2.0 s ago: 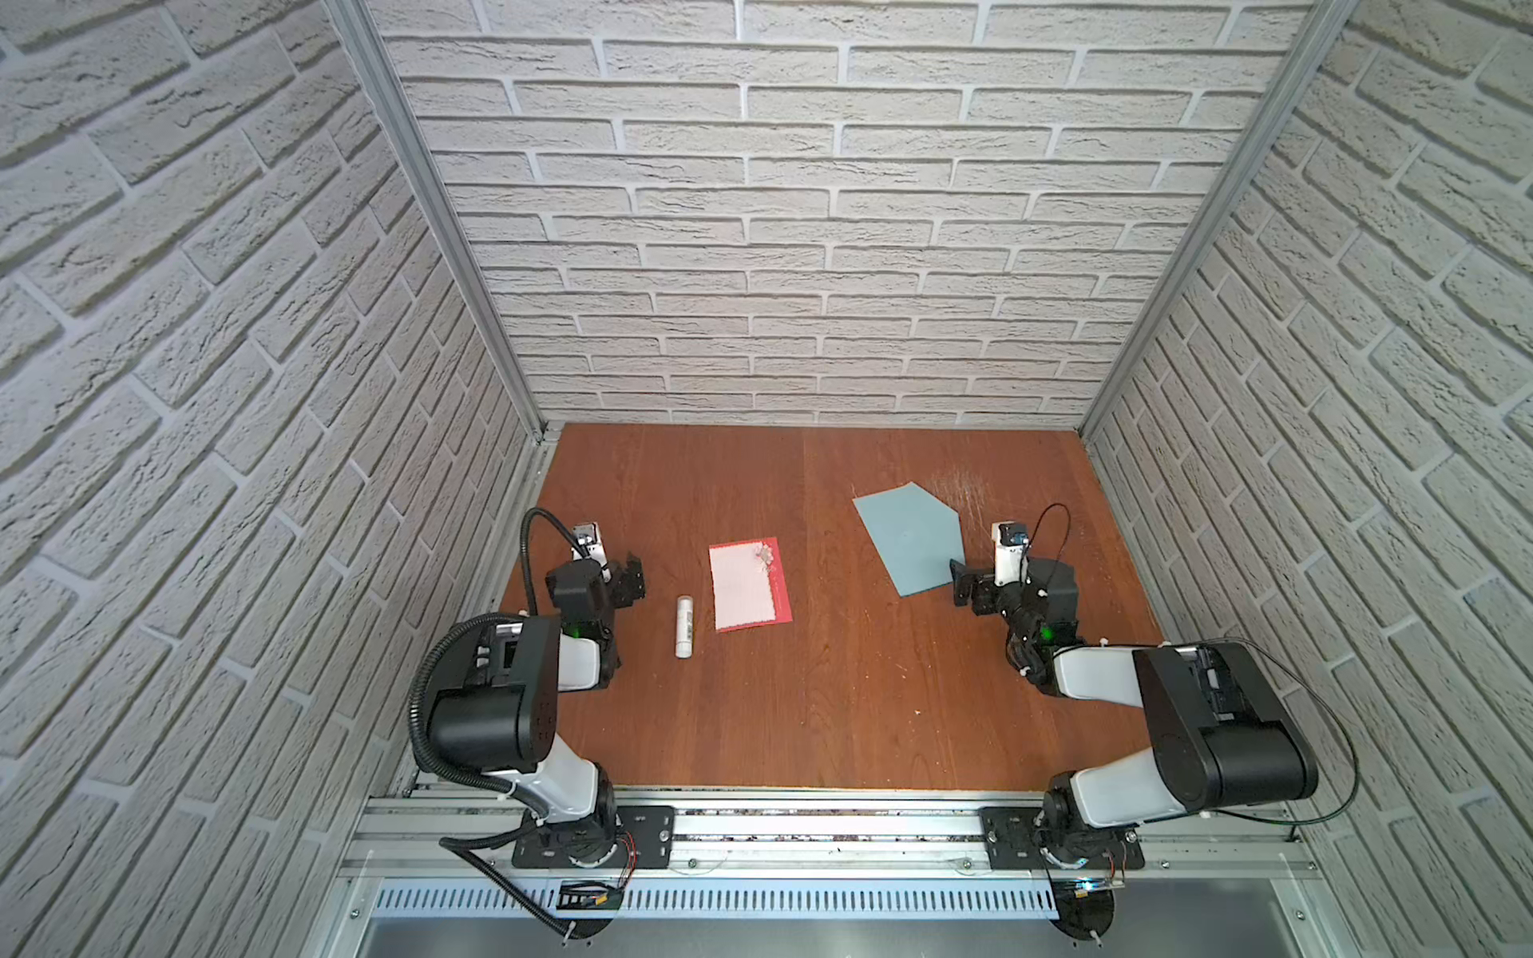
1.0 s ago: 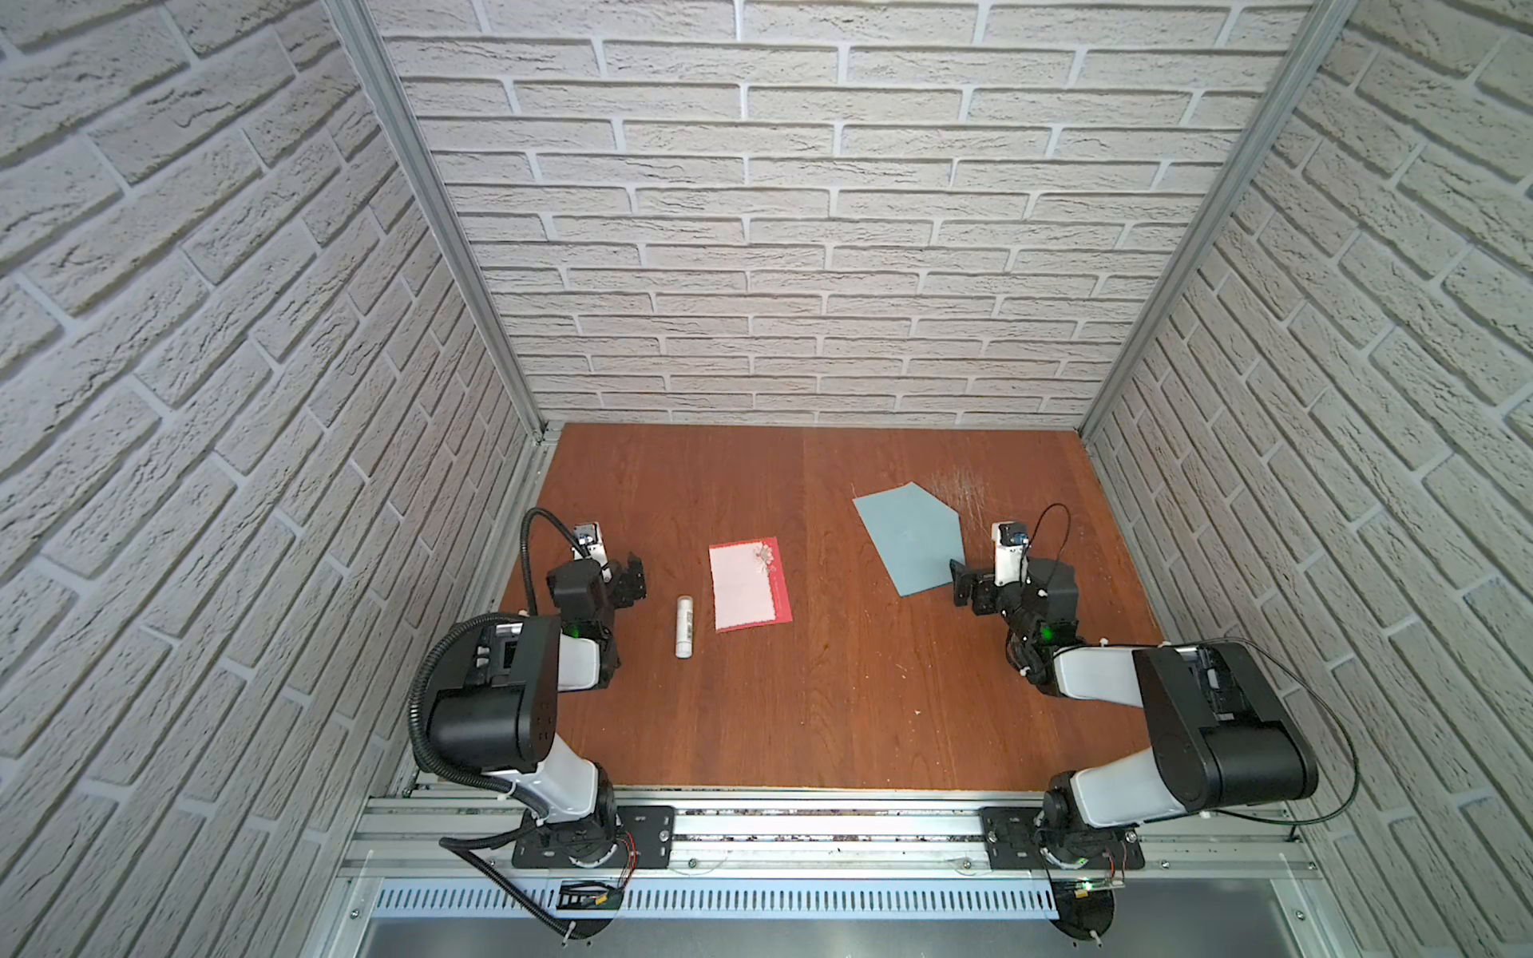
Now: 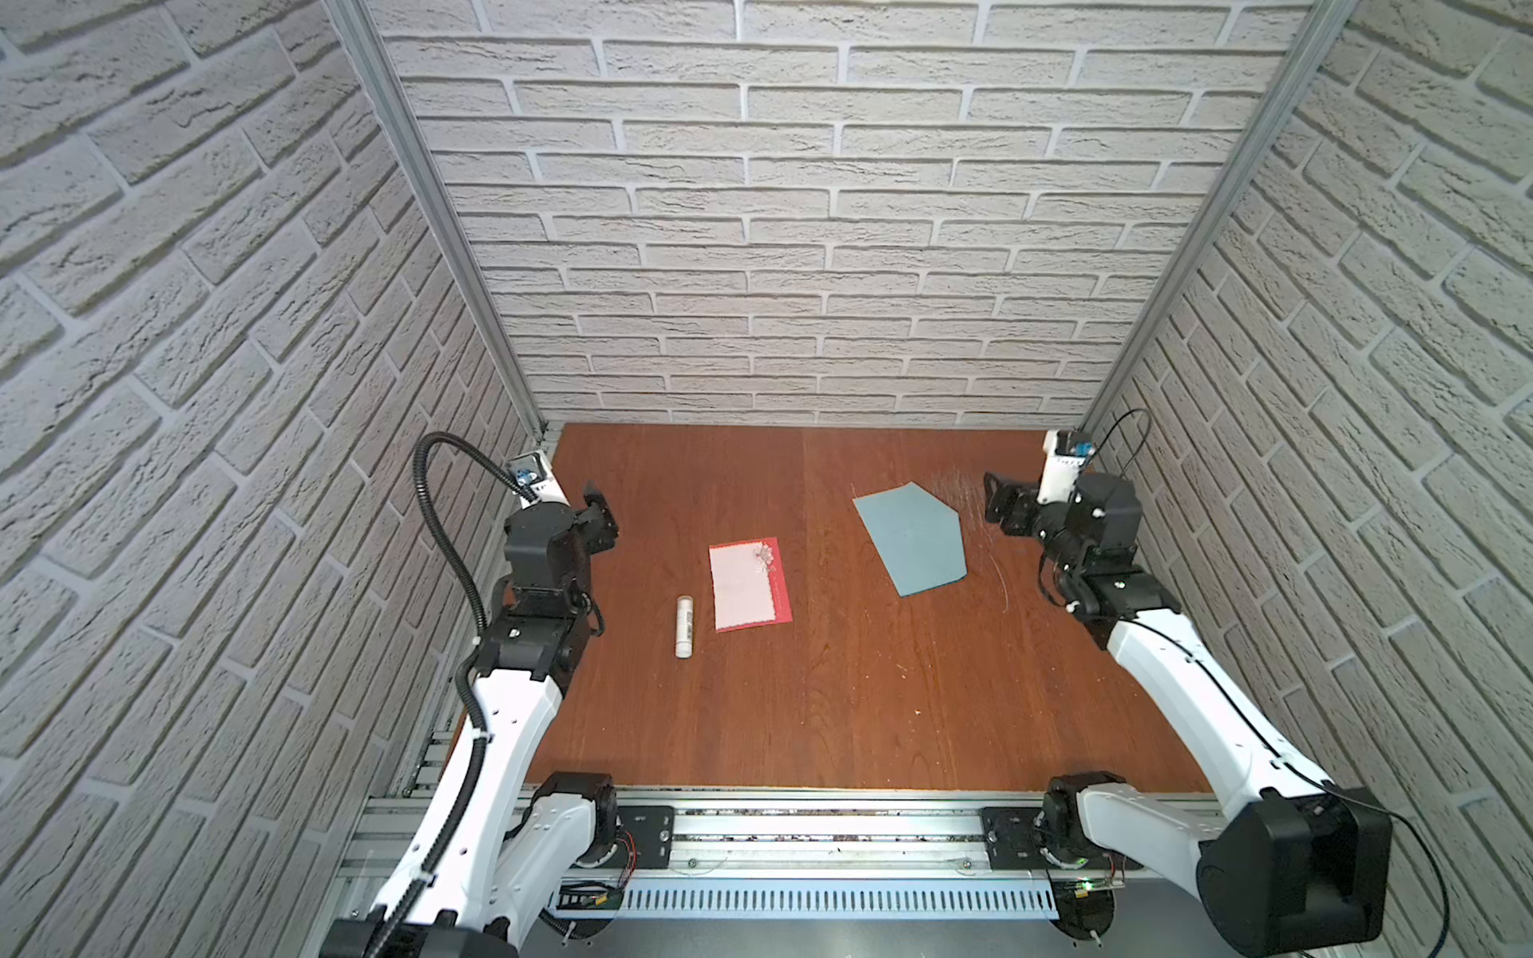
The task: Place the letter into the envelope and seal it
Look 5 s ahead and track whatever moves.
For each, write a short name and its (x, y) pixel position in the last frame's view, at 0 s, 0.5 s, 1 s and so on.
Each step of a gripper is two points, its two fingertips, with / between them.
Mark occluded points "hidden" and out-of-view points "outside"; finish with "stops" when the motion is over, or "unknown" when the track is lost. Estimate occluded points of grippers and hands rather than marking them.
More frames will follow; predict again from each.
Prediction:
left gripper: (594, 486)/(611, 520) (641, 533)/(653, 567) (685, 516)/(694, 541) (703, 510)/(715, 532) (709, 509)/(723, 531) (715, 508)/(729, 530) (719, 508)/(733, 529) (718, 508)/(732, 530) (717, 512)/(731, 533) (720, 522)/(732, 539) (721, 541)/(728, 551)
right gripper: (987, 474)/(987, 513) (857, 557)/(848, 582) (787, 567)/(776, 591) (774, 572)/(765, 592) (781, 570)/(774, 591) (789, 568)/(784, 589) (786, 569)/(781, 588) stops

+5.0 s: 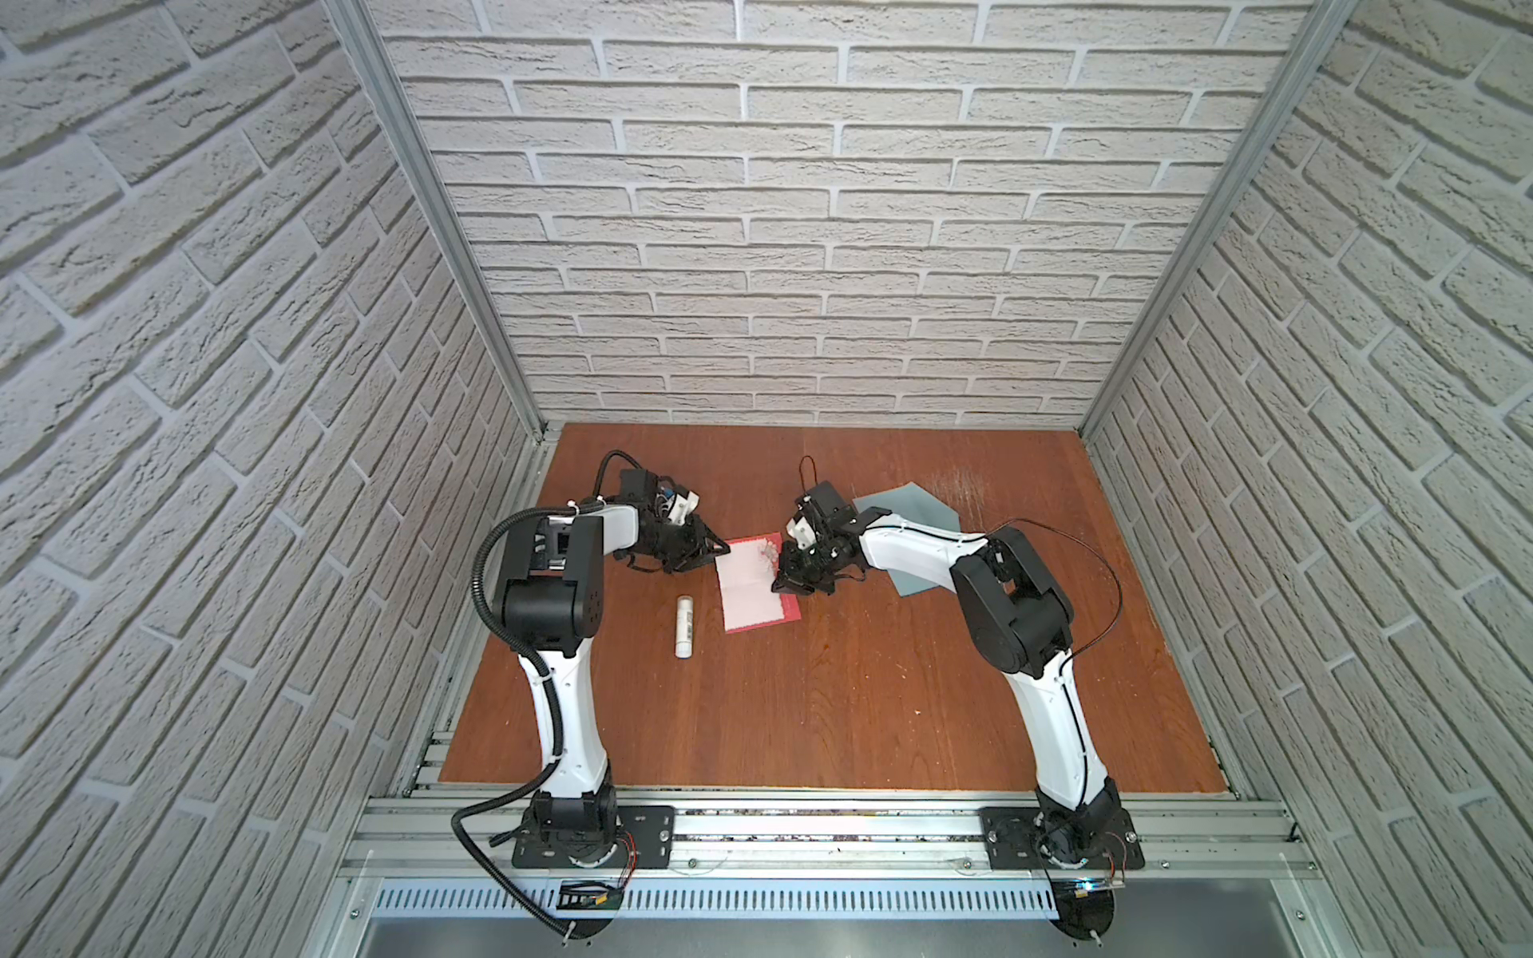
red-bordered white letter: (757, 584) (759, 586) (756, 570) (765, 543) (782, 518) (799, 509) (804, 508) (806, 512) (813, 517) stops
left gripper: (721, 541)/(728, 551) (721, 546)/(725, 554) (732, 531)/(736, 538) (749, 509)/(753, 516) (764, 490)/(766, 497) (778, 480)/(780, 488) (783, 479)/(785, 486) (781, 486)/(785, 492) (783, 493)/(785, 499) (776, 496)/(778, 504) (734, 513)/(738, 524)
right gripper: (778, 570)/(771, 589) (789, 565)/(778, 586) (819, 569)/(811, 583) (834, 569)/(836, 587) (832, 564)/(844, 595) (822, 551)/(828, 585) (821, 541)/(826, 576) (821, 539)/(829, 566) (818, 542)/(822, 551) (818, 541)/(820, 548) (832, 523)/(832, 530)

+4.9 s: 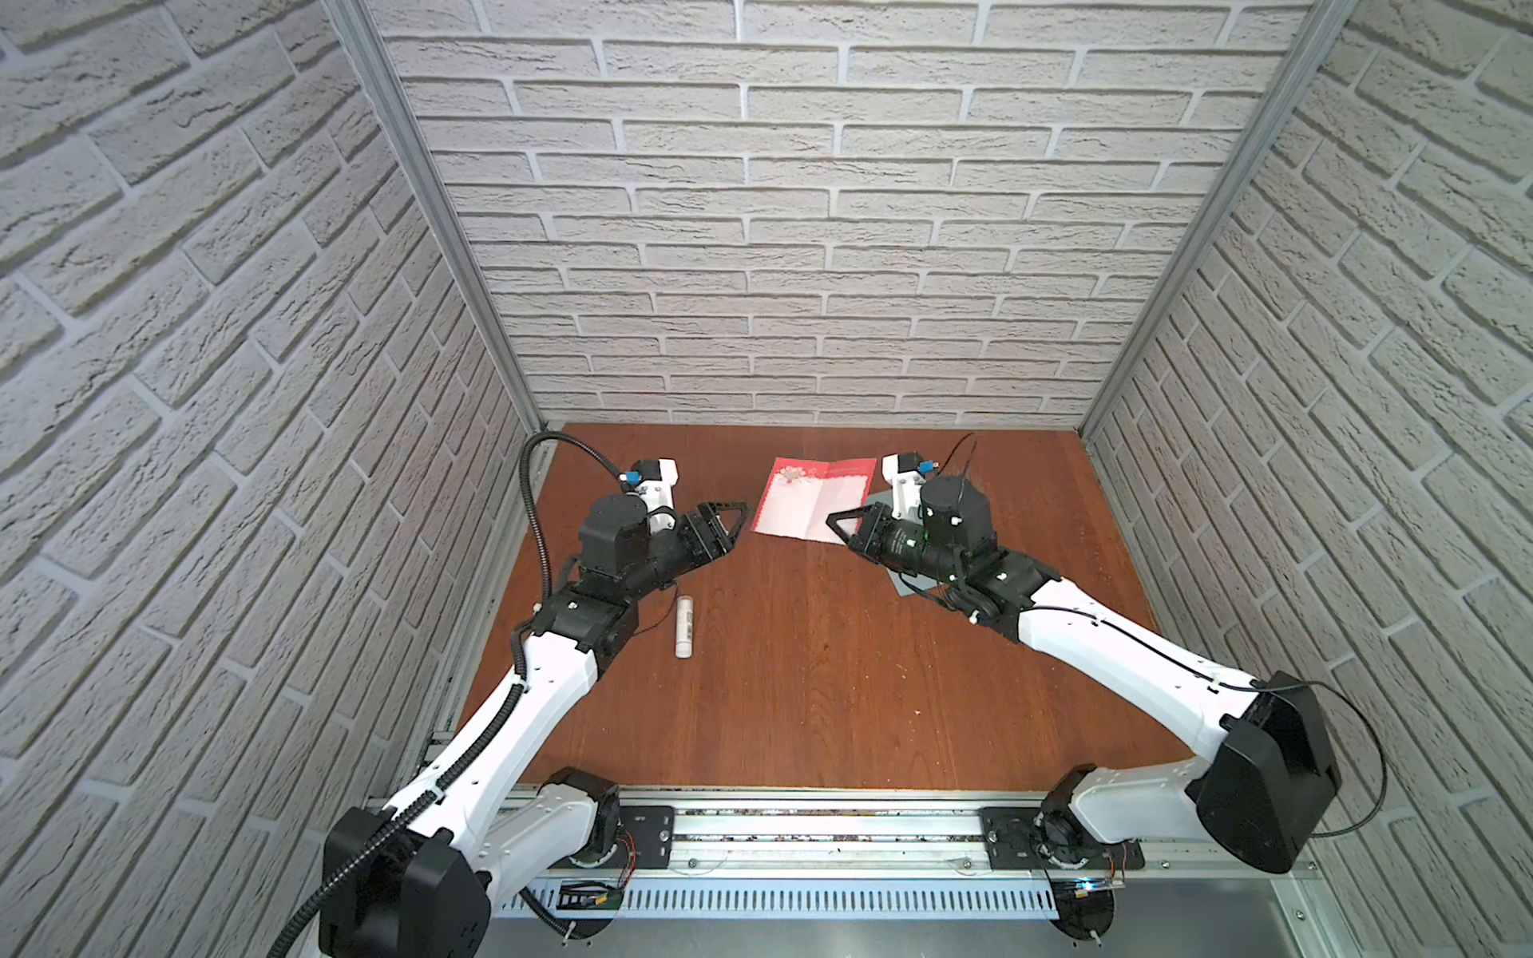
red-bordered white letter: (814, 498) (826, 527) (808, 528) (798, 531) (809, 532) (819, 530) (815, 534) (814, 539) (819, 543) (814, 551) (812, 569)
left gripper: (743, 503)/(745, 515) (717, 533)/(725, 545) (725, 525)/(736, 551) (738, 521)/(749, 556) (766, 524)/(773, 548) (794, 527)/(796, 534) (802, 525)/(804, 532) (802, 527)/(805, 534) (802, 529)/(805, 534) (801, 534)/(802, 540) (804, 550)/(804, 557)
right gripper: (829, 515)/(829, 522) (839, 541)/(839, 549) (829, 543)/(830, 550) (822, 545)/(824, 553) (823, 548)/(823, 556) (820, 549)/(821, 557) (828, 551)/(831, 569) (842, 546)/(845, 577) (852, 548)/(854, 582) (880, 553)/(870, 580) (904, 560)/(884, 584)

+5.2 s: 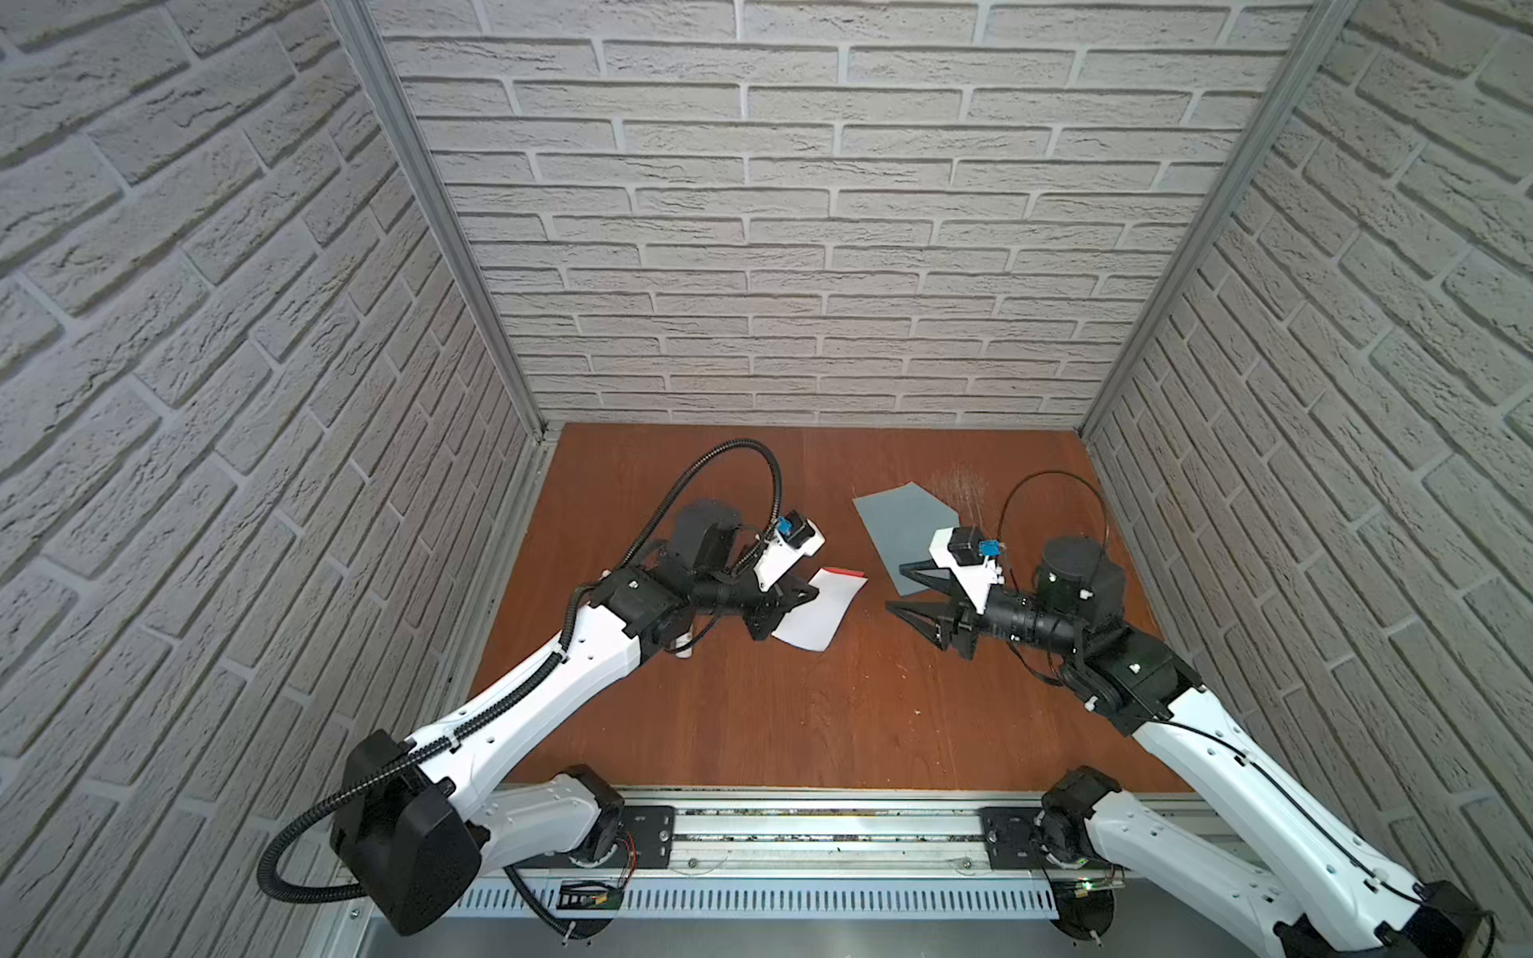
red-bordered white letter: (819, 608) (829, 626) (829, 639) (831, 644) stops
left gripper: (817, 589)/(817, 596) (827, 613)/(827, 620) (831, 626)/(831, 633) (839, 641)/(839, 648) (848, 640)/(848, 646) (848, 632)/(848, 637) (848, 622)/(848, 629) (844, 624)/(844, 631) stops
right gripper: (901, 568)/(886, 606) (877, 596)/(864, 638) (864, 613)/(854, 637) (859, 625)/(855, 635) (859, 637)/(857, 642) (862, 632)/(858, 660) (857, 641)/(854, 652) stops

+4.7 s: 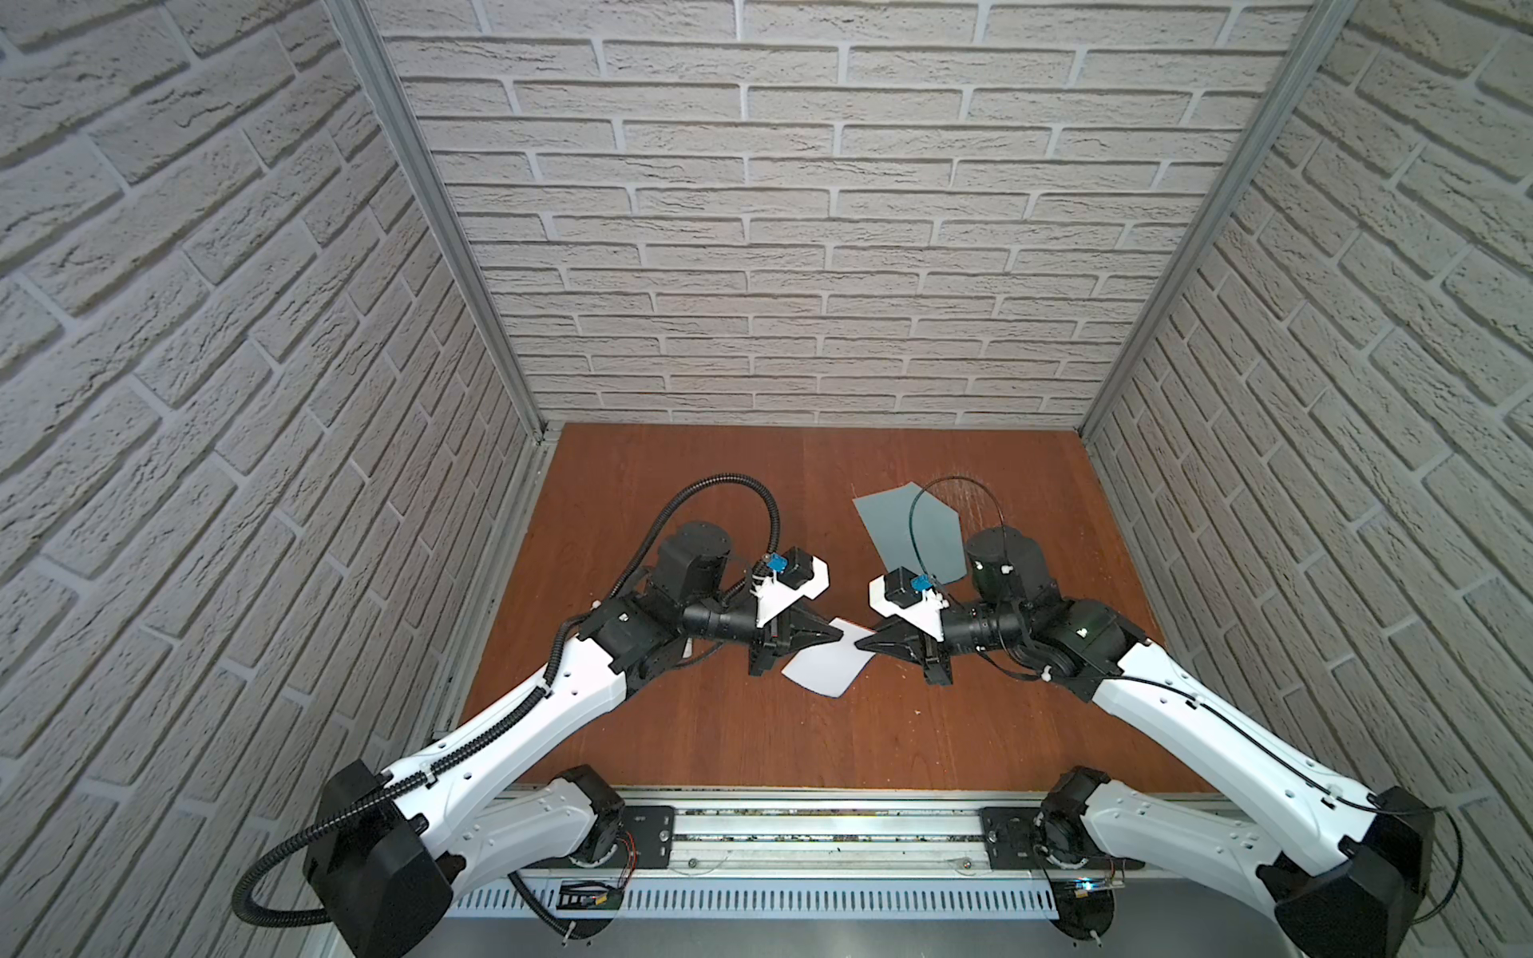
red-bordered white letter: (829, 659) (831, 651) (834, 644) (837, 644) (841, 644) (845, 644) (849, 643) (842, 614) (788, 609) (747, 625) (743, 644)
left gripper: (841, 632)/(841, 637) (835, 634)/(835, 640) (830, 636)/(830, 643) (826, 642)/(826, 650) (826, 645)/(826, 653) (826, 648)/(826, 656) (825, 651)/(825, 658) (815, 636)/(815, 643) (774, 636)/(774, 643) (745, 651)/(745, 659) (728, 663)/(728, 671)
right gripper: (858, 639)/(855, 647) (860, 638)/(858, 645) (862, 637)/(860, 644) (863, 637)/(861, 644) (867, 636)/(865, 643) (871, 635)/(869, 642) (875, 631)/(873, 638) (894, 604)/(876, 634) (918, 564)/(884, 598) (891, 587)/(872, 599) (896, 589)/(877, 599)

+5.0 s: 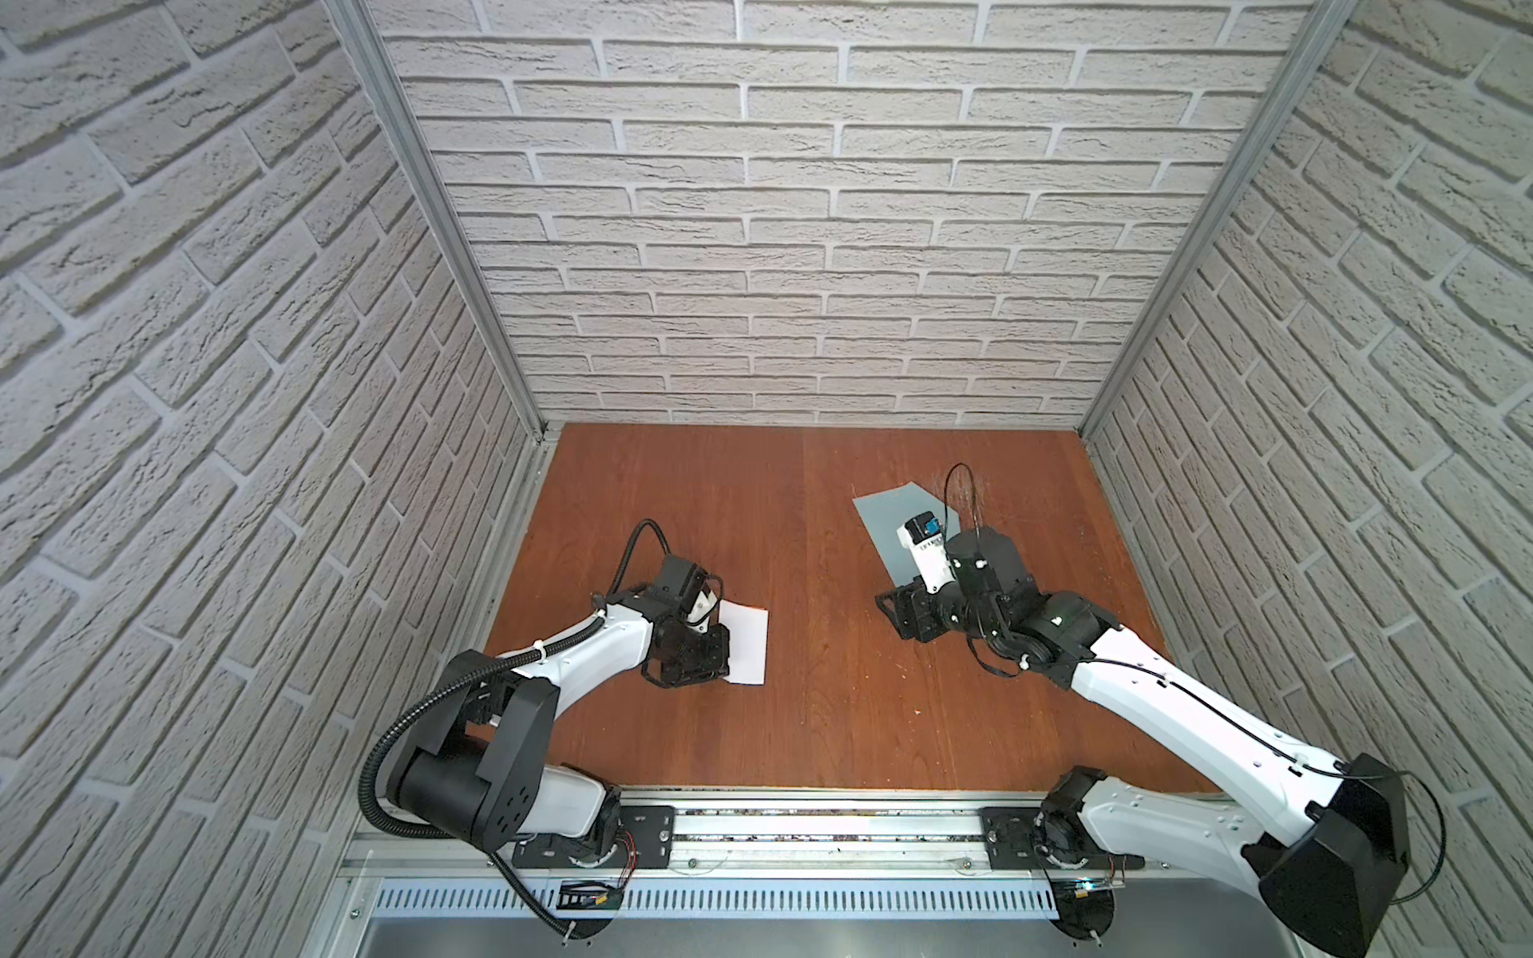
grey-blue envelope: (913, 534) (913, 534) (913, 534) (913, 534) (913, 534) (913, 534) (913, 536) (906, 551) (891, 589) (876, 627) (862, 646)
left gripper: (728, 663)/(728, 671) (731, 633)/(728, 644) (733, 603)/(728, 618) (735, 572)/(728, 592) (781, 558)/(774, 580) (802, 539)/(790, 563) (801, 537)/(789, 563) (790, 547)/(779, 573) (764, 575)/(755, 598) (738, 602)/(731, 622) (734, 612)/(727, 631)
right gripper: (896, 589)/(877, 599) (916, 573)/(900, 586) (936, 557)/(923, 573) (956, 541)/(946, 560) (980, 513)/(968, 529) (961, 505)/(949, 520) (955, 519)/(949, 527) (944, 542)/(942, 547) (928, 578)/(926, 584) (912, 615)/(910, 622) (898, 638)/(893, 660)

